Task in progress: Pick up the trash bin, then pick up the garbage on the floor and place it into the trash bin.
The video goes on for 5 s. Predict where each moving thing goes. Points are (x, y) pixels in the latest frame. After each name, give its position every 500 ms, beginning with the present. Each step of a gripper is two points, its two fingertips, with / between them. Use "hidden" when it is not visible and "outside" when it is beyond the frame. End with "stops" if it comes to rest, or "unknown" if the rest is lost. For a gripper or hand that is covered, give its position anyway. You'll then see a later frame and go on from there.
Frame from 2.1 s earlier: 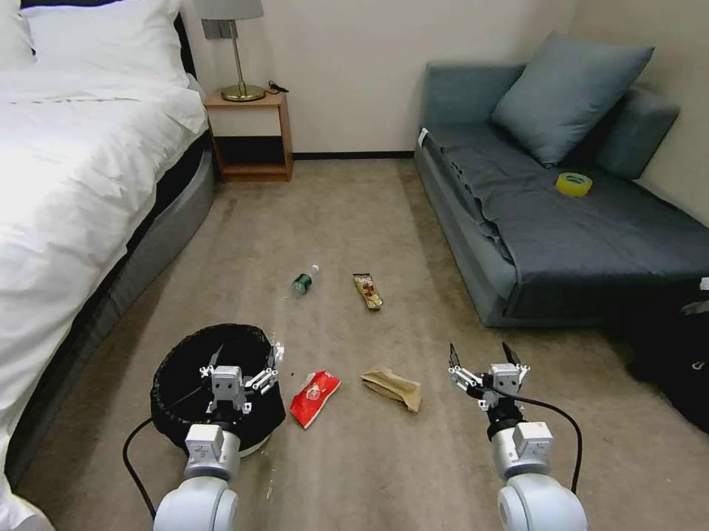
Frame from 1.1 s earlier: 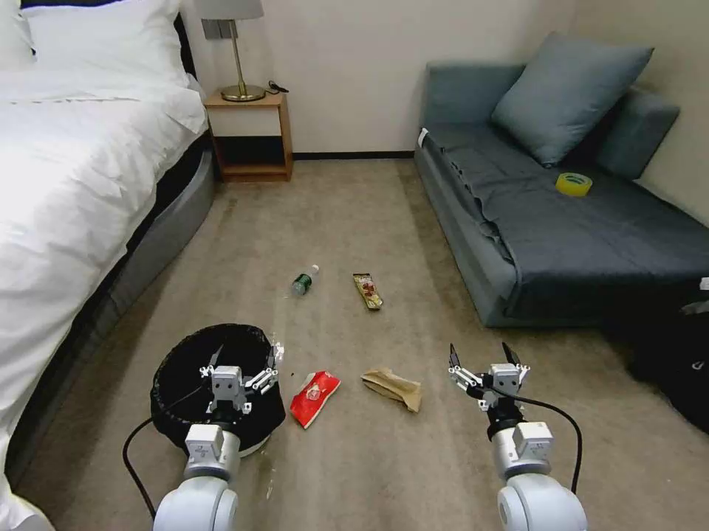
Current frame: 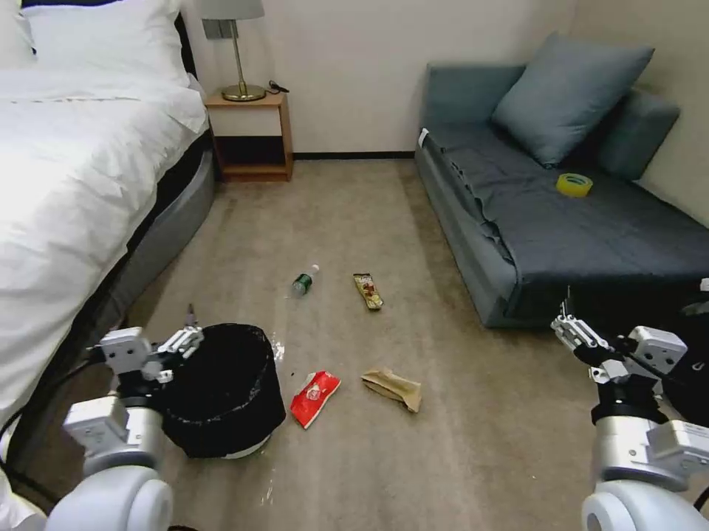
trash bin with black liner: (218, 390) (218, 390) (218, 390) (218, 390) (218, 391) (219, 393) (219, 390) (204, 376) (189, 361) stops
robot's left gripper: (130, 323)/(196, 311) (100, 356)/(165, 339) (108, 381)/(165, 361) (127, 405)/(178, 384) (142, 412)/(190, 391) (162, 411)/(185, 399) (172, 406)/(174, 405) (151, 388)/(152, 388) (130, 362)/(131, 361) (123, 363)/(125, 362) (133, 356)/(135, 356)
robot's right gripper: (647, 310)/(569, 293) (643, 308)/(566, 291) (643, 306)/(565, 289) (644, 305)/(567, 288) (646, 302)/(568, 286) (647, 302)/(569, 286) (655, 299)/(575, 283) (660, 295)/(580, 276) (655, 297)/(579, 277) (598, 303)/(525, 298) (448, 333)/(406, 351)

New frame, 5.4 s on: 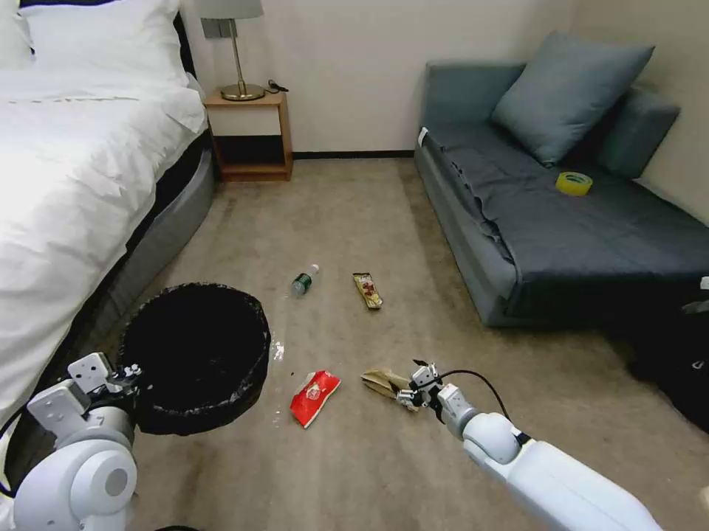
trash bin with black liner: (195, 358) (186, 363) (182, 365) (185, 364) (188, 364) (194, 366) (200, 367) (203, 368) (192, 367) (182, 366) (177, 366)
crumpled brown paper bag: (393, 388) (393, 388) (391, 389) (385, 365) (369, 348) (316, 360) (262, 373) (217, 382) (208, 381) (199, 379) (195, 379)
robot's left gripper: (131, 364)/(133, 363) (122, 368)/(123, 368) (117, 371)/(119, 371) (121, 369)/(122, 368) (125, 370)/(127, 369) (137, 374)/(139, 373) (143, 374)/(144, 373) (144, 371)/(146, 370) (130, 371)/(132, 370) (119, 372)/(120, 371) (109, 372)/(111, 371)
robot's right gripper: (417, 361)/(392, 381) (420, 370)/(399, 398) (410, 383)/(398, 400) (407, 394)/(406, 395) (380, 334)/(380, 334) (258, 350)/(257, 350) (201, 373)/(199, 374) (231, 339)/(205, 361) (364, 239)/(313, 263) (535, 279)/(464, 279) (496, 311)/(430, 314)

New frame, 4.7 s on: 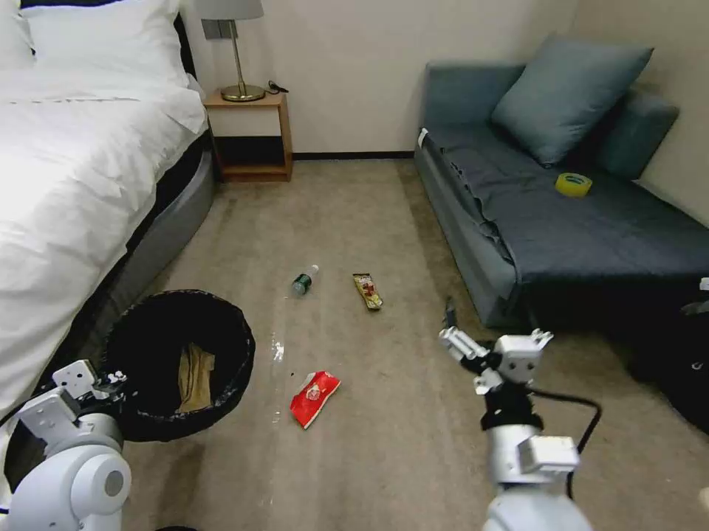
trash bin with black liner: (177, 365) (177, 367) (177, 368) (175, 369) (162, 370) (142, 375) (135, 377) stops
crumpled brown paper bag: (195, 378) (195, 379) (194, 380) (193, 382) (182, 383) (167, 387) stops
red and white paper bag: (315, 398) (314, 408) (313, 419) (312, 431) (311, 436) (311, 436) (311, 436) (309, 436) (305, 435) (304, 435) (301, 431)
gold snack wrapper: (368, 291) (369, 296) (369, 303) (370, 309) stops
robot's left gripper: (113, 370)/(114, 370) (112, 372)/(113, 371) (114, 371)/(116, 371) (112, 374)/(113, 373) (103, 374)/(105, 373) (76, 382)/(77, 381) (69, 386)/(71, 384) stops
robot's right gripper: (519, 302)/(450, 301) (491, 310)/(426, 314) (487, 306)/(423, 310) (467, 293)/(407, 300) (378, 316)/(345, 351) (301, 382)/(303, 425) (304, 395)/(312, 434) (309, 404)/(319, 442) (303, 406)/(313, 444) (304, 414)/(310, 438) (306, 424)/(307, 427)

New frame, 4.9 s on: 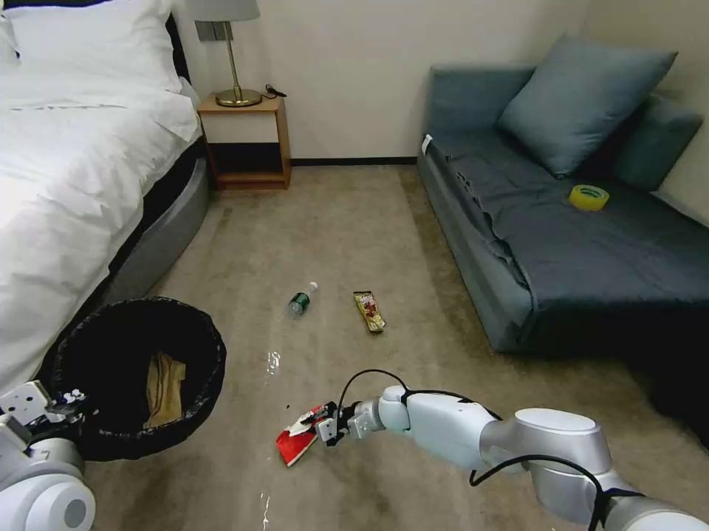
trash bin with black liner: (136, 378) (135, 379) (147, 376) (175, 376) (184, 374) (188, 372) (189, 371) (192, 369) (194, 365) stops
crumpled brown paper bag: (164, 389) (162, 390) (172, 388) (195, 389) (201, 389) (205, 388) (204, 387) (207, 384) (210, 379) (212, 375) (213, 374)
red and white paper bag: (304, 434) (291, 418) (323, 330) (234, 305) (140, 353) (167, 354) (202, 372) (207, 378) (210, 374) (212, 370) (213, 369)
gold snack wrapper: (370, 312) (370, 312) (370, 312) (370, 312) (370, 312) (370, 312) (370, 312) (370, 312) (370, 312) (370, 312) (370, 328)
robot's left gripper: (70, 389)/(72, 388) (67, 390)/(69, 389) (77, 385)/(79, 384) (113, 381)/(114, 380) (119, 380)/(121, 379) (127, 377)/(129, 376) (124, 376)/(126, 375) (124, 372)/(126, 371) (129, 364)/(131, 363) stops
robot's right gripper: (306, 422)/(308, 429) (301, 416)/(301, 416) (335, 334)/(335, 334) (258, 292)/(258, 292) (170, 354)/(170, 355) (191, 340)/(191, 340) (200, 317)/(188, 344) (400, 204)/(352, 225) (564, 286)/(494, 283) (518, 324)/(452, 322) (509, 320)/(445, 321)

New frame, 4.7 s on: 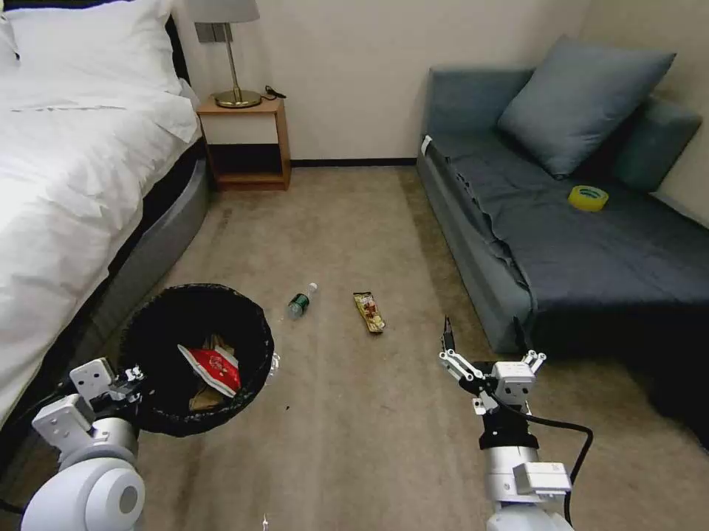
trash bin with black liner: (196, 361) (196, 361) (196, 361) (194, 361) (191, 362) (188, 366) (187, 369) (185, 371) stops
crumpled brown paper bag: (213, 374) (213, 374) (213, 374) (211, 374) (208, 376) (205, 379) (203, 381) (201, 383) stops
red and white paper bag: (213, 369) (213, 369) (213, 369) (211, 370) (208, 372) (205, 376) (203, 378) (200, 381) stops
gold snack wrapper: (370, 312) (371, 339) (372, 371) (373, 404) (373, 423) (374, 434) stops
robot's left gripper: (131, 363)/(133, 362) (132, 363)/(134, 362) (132, 364)/(134, 363) (133, 364)/(134, 363) (127, 366)/(129, 366) (125, 370)/(127, 369) (128, 373)/(129, 372) (120, 376)/(122, 375) stops
robot's right gripper: (515, 323)/(449, 322) (506, 321)/(442, 322) (497, 321)/(434, 323) (487, 319)/(425, 323) (465, 314)/(407, 322) (442, 318)/(388, 328) (418, 385)/(376, 398) (394, 412)/(357, 430) (393, 420)/(359, 441) (390, 425)/(358, 449) (393, 423)/(362, 447)

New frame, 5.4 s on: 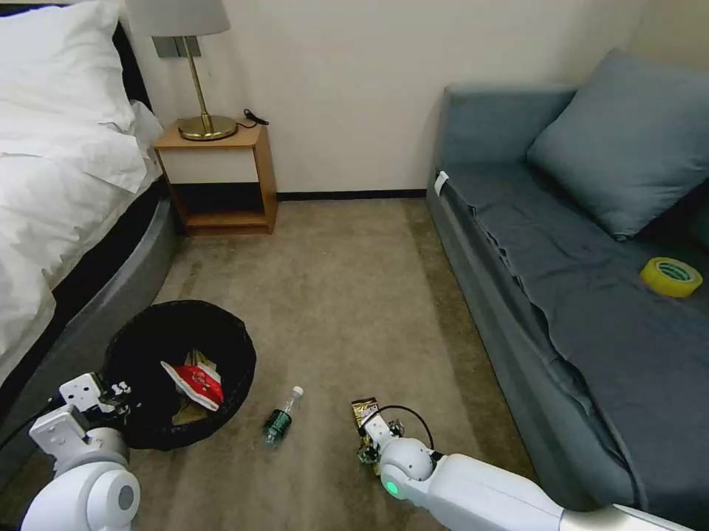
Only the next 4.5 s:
trash bin with black liner: (179, 375) (181, 375) (182, 374) (188, 373) (196, 371) (192, 368) (180, 367) (167, 367) (162, 369) (157, 373)
crumpled brown paper bag: (196, 387) (197, 387) (198, 386) (203, 386) (211, 384) (207, 382) (196, 382) (185, 382) (180, 385) (175, 389)
red and white paper bag: (195, 384) (196, 383) (197, 383) (203, 383) (211, 381) (206, 378) (192, 378) (179, 378) (174, 380) (168, 384)
gold snack wrapper: (374, 437) (380, 430) (386, 423) (338, 386) (236, 342) (192, 347) (197, 369) (192, 377) (188, 379) (184, 383)
robot's left gripper: (116, 379)/(118, 379) (115, 380)/(117, 379) (118, 379)/(119, 378) (123, 377)/(124, 376) (136, 375)/(137, 374) (136, 372)/(137, 372) (125, 372)/(127, 371) (98, 373)/(100, 372) (94, 376)/(96, 375) (88, 382)/(90, 381)
robot's right gripper: (392, 425)/(364, 448) (388, 426)/(377, 435) (393, 428)/(393, 428) (366, 381)/(366, 381) (217, 330)/(217, 330) (205, 360)/(195, 367) (265, 279)/(227, 294) (337, 321)/(296, 331) (326, 374)/(288, 387) (309, 406)/(273, 423)

